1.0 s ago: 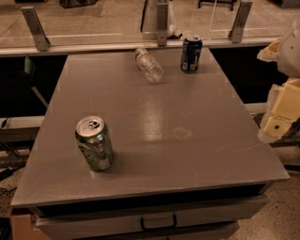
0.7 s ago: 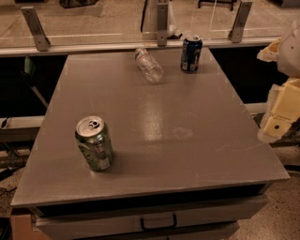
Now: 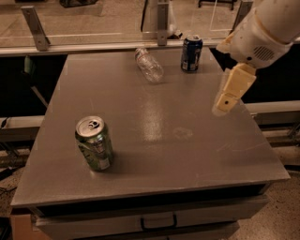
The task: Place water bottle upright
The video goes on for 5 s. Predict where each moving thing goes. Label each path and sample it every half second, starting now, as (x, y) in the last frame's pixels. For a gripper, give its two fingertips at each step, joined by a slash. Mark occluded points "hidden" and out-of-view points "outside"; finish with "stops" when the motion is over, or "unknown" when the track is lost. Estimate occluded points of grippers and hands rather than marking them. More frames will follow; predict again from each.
clear plastic water bottle: (150, 66) (150, 66) (150, 66) (150, 66) (150, 66) (146, 67) (143, 68) (149, 60) (156, 51) (165, 54) (177, 56)
robot gripper with yellow fingers: (217, 112)/(218, 48) (184, 89)/(191, 40) (157, 72)/(169, 34) (134, 65)/(156, 36) (118, 65)/(150, 43) (123, 68)/(149, 51) (127, 71)/(147, 60) (134, 63)/(144, 53) (141, 55)/(148, 44) (150, 57)/(156, 43) (163, 57)/(169, 40)

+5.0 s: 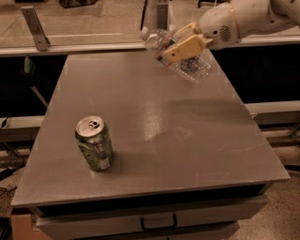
clear plastic water bottle: (177, 56) (191, 50) (203, 54) (211, 61) (213, 69) (214, 75) (213, 80) (213, 83) (217, 84) stops
robot gripper with yellow fingers: (163, 57)/(169, 40) (183, 50)/(188, 34) (198, 56)/(203, 41) (209, 64)/(213, 50) (212, 72)/(217, 58) (214, 79)/(219, 64) (213, 83)/(218, 68) (214, 88)/(219, 72) (217, 95)/(223, 74) (231, 107)/(225, 66) (251, 105)/(239, 52)

